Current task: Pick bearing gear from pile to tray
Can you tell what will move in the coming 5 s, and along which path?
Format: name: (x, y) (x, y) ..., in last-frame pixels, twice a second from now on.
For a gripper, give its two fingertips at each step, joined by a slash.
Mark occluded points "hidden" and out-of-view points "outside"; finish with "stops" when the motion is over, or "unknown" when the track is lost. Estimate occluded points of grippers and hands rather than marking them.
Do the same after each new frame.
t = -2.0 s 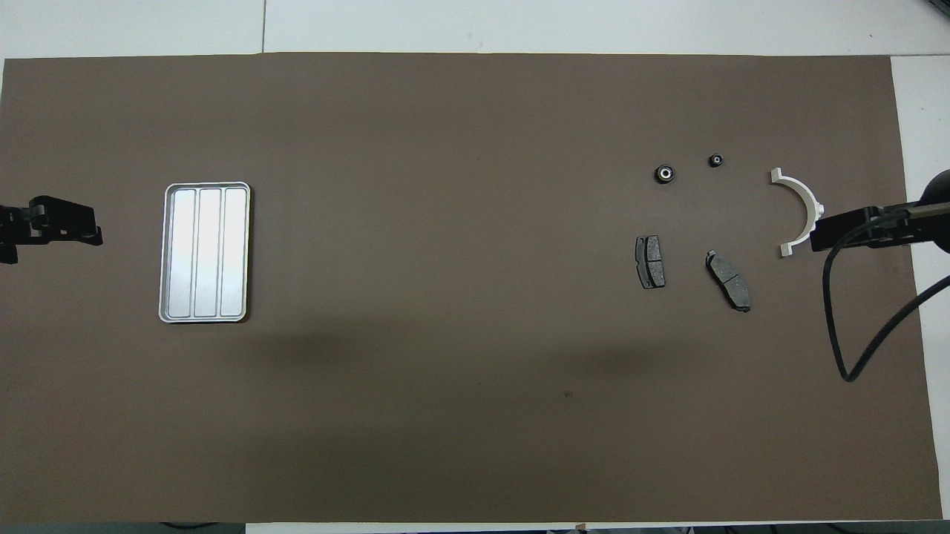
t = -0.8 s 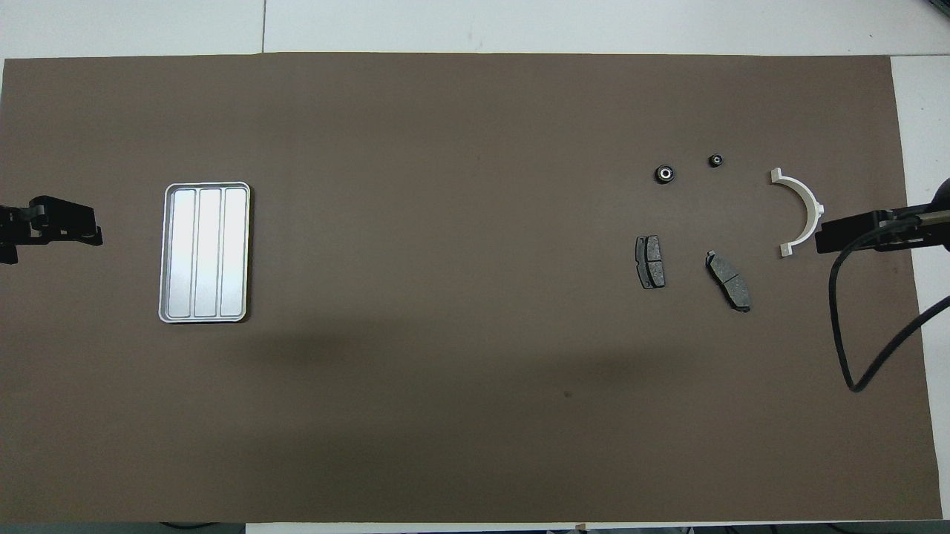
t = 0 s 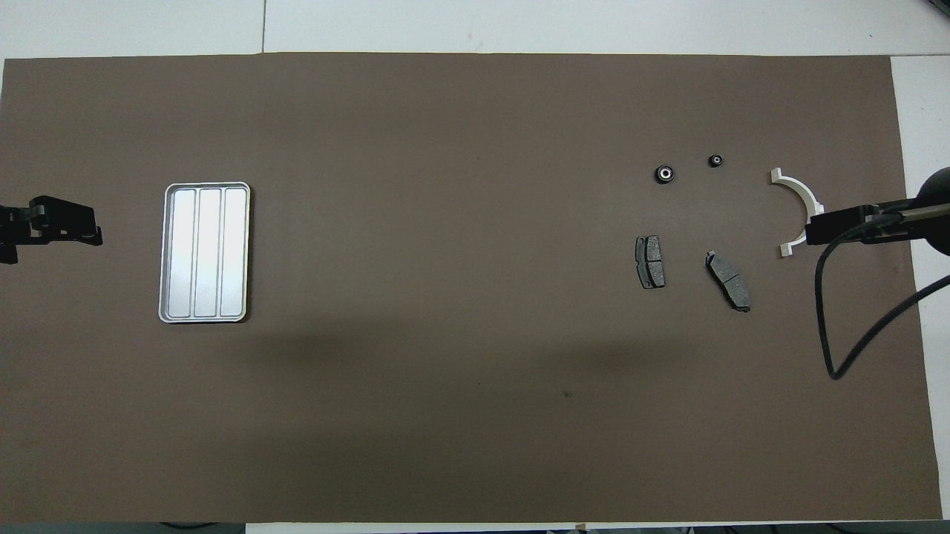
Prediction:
robot's right gripper: (899, 228)/(815, 235) (805, 208)/(737, 213) (730, 193)/(672, 200) (705, 177)/(653, 181) (692, 175)/(641, 179) (696, 170)/(644, 173) (697, 170)/(646, 170) (696, 170)/(646, 169) (691, 175)/(646, 173) (690, 182)/(646, 179) (683, 179)/(653, 177)

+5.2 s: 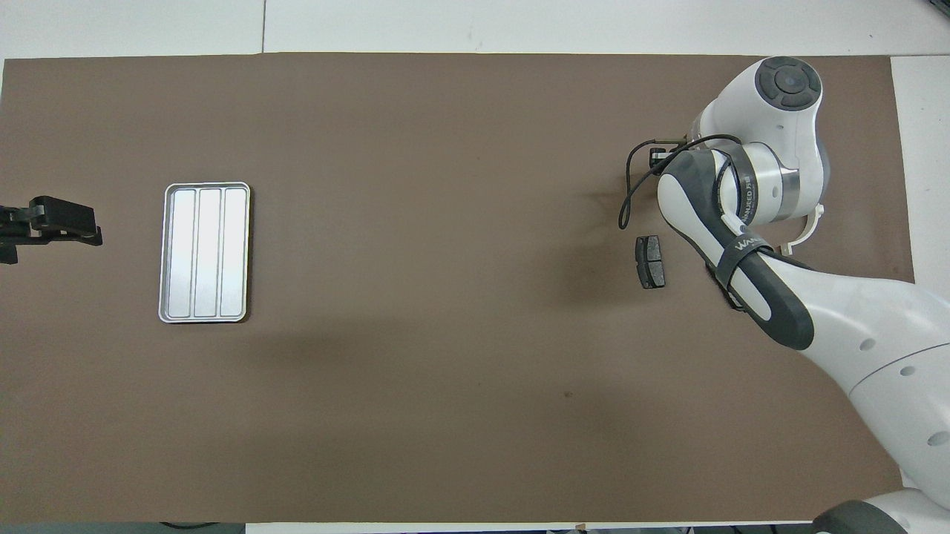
robot's left gripper: (90, 235)/(10, 252) (90, 235)/(10, 252) (90, 235)/(10, 252) (90, 235)/(10, 252) (90, 235)/(10, 252) (91, 235)/(10, 252) (92, 235)/(12, 252) (118, 237)/(39, 249) (158, 232)/(80, 240) (163, 234)/(86, 244) (295, 218)/(229, 238)
robot's right gripper: (682, 177)/(663, 175) (683, 177)/(664, 176) (662, 179)/(642, 176) (569, 209)/(547, 201) (454, 266)/(434, 252) (413, 287)/(395, 274) (422, 281)/(407, 268) (431, 282)/(416, 270) (434, 282)/(415, 266) (483, 257)/(438, 227) (618, 177)/(557, 170)

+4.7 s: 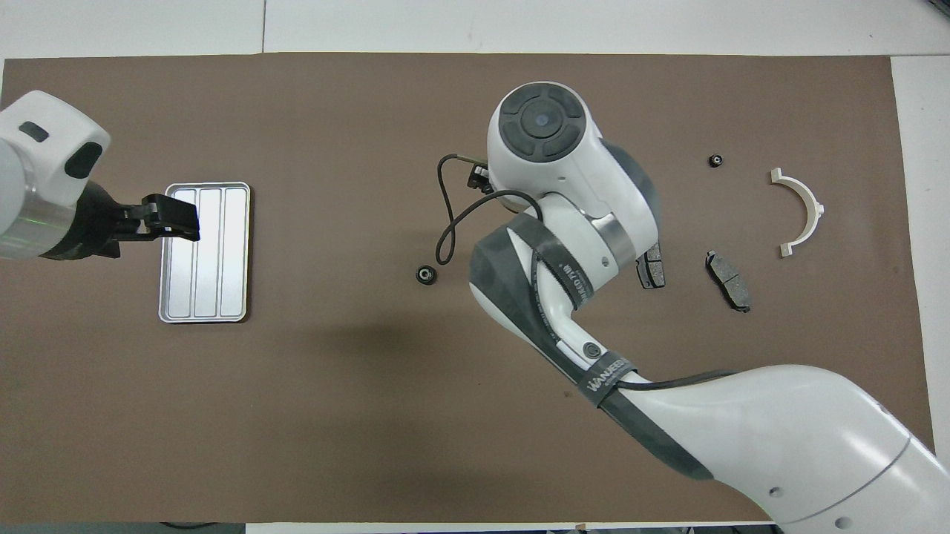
larger black bearing gear: (425, 274) (425, 274) (425, 274) (425, 274) hidden hidden hidden hidden hidden hidden (250, 270)
robot's left gripper: (189, 230)/(114, 246) (376, 221)/(318, 240) (436, 240)/(386, 259) (437, 250)/(390, 269) (443, 257)/(396, 277) (443, 260)/(400, 279) (439, 262)/(405, 277) (438, 261)/(405, 276) (428, 265)/(411, 273) (377, 259)/(358, 265) (234, 255)/(213, 256)
robot's right gripper: (546, 214)/(491, 193) (693, 149)/(633, 153) (754, 148)/(701, 158) (747, 153)/(697, 162) (729, 152)/(681, 161) (733, 152)/(686, 161) (736, 152)/(697, 158) (736, 150)/(701, 155) stops

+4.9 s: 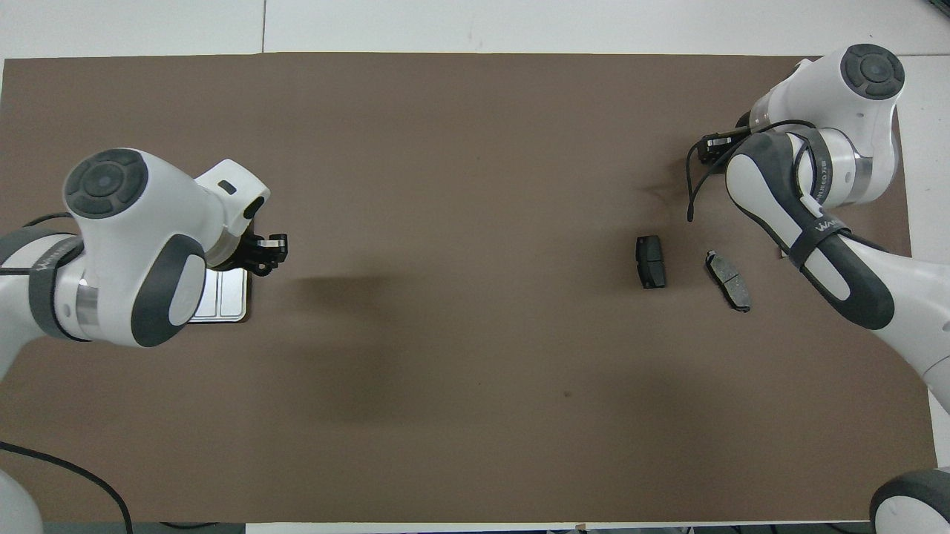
larger black bearing gear: (261, 267) (218, 279) (196, 286) (198, 289) (203, 289) (205, 289) (205, 289) (205, 289) (205, 289) hidden hidden
smaller black bearing gear: (715, 160) hidden hidden hidden hidden hidden hidden hidden hidden (420, 277) (420, 277)
robot's left gripper: (265, 257)/(244, 260) (207, 267)/(187, 266) (208, 280)/(188, 279) (206, 283)/(187, 282) (210, 283)/(191, 282) (217, 283)/(185, 282) (220, 267)/(183, 269) (221, 260)/(184, 262) (230, 257)/(192, 261) (257, 245)/(219, 250) (386, 242)/(348, 253)
robot's right gripper: (734, 153)/(704, 157) (732, 158)/(716, 159) (729, 165)/(717, 167) (672, 187)/(658, 186) (544, 237)/(530, 229) (431, 273)/(420, 261) (413, 277)/(404, 267) (421, 278)/(412, 268) (428, 280)/(416, 268) (454, 280)/(419, 241) (521, 234)/(474, 199)

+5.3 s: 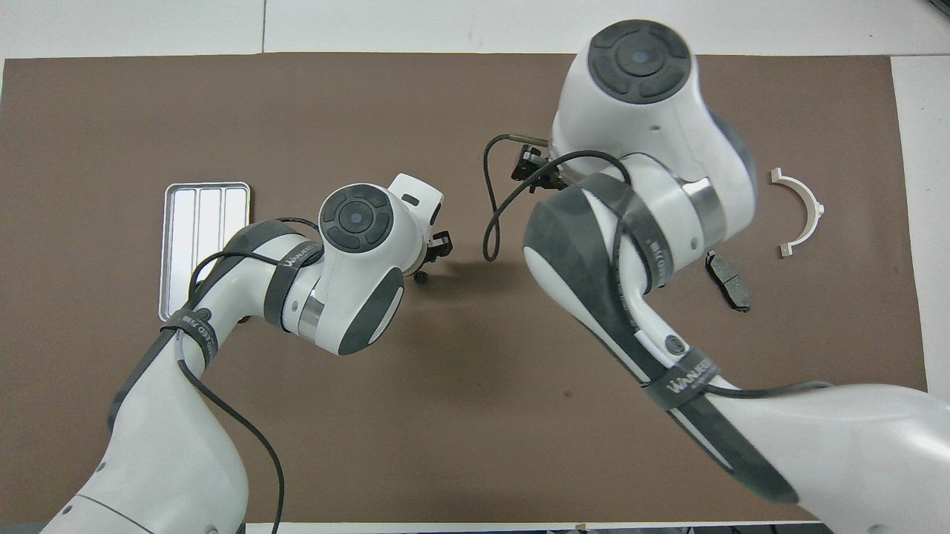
smaller black bearing gear: (420, 277) (420, 277) (420, 277) hidden hidden hidden hidden (190, 221) (202, 226) (211, 234) (211, 234)
robot's left gripper: (428, 253)/(396, 263) (425, 255)/(394, 265) (429, 264)/(404, 273) (429, 265)/(404, 274) (429, 267)/(404, 277) (422, 270)/(410, 275) (309, 223)/(296, 228) (190, 216)/(176, 218) (207, 218)/(193, 220) (213, 228)/(201, 229) (218, 226)/(191, 229)
robot's right gripper: (599, 204)/(538, 185) (753, 139)/(683, 154) (809, 121)/(738, 148) (823, 119)/(751, 145) (842, 131)/(766, 154) (862, 177)/(785, 194) (873, 209)/(796, 224) (858, 209)/(782, 225) (891, 199)/(812, 212) (919, 209)/(836, 221) (914, 216)/(832, 224)

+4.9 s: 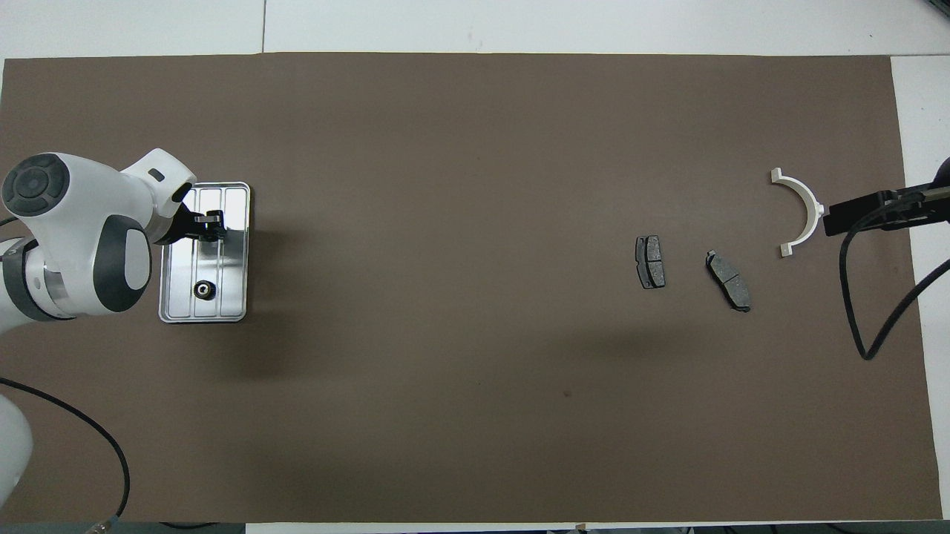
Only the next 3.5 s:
robot's left gripper: (216, 227)/(195, 229) (184, 213)/(125, 220) (113, 248)/(39, 257) (106, 256)/(31, 266) (107, 234)/(30, 243) (120, 229)/(42, 238) (113, 219)/(35, 229) (111, 214)/(31, 223)

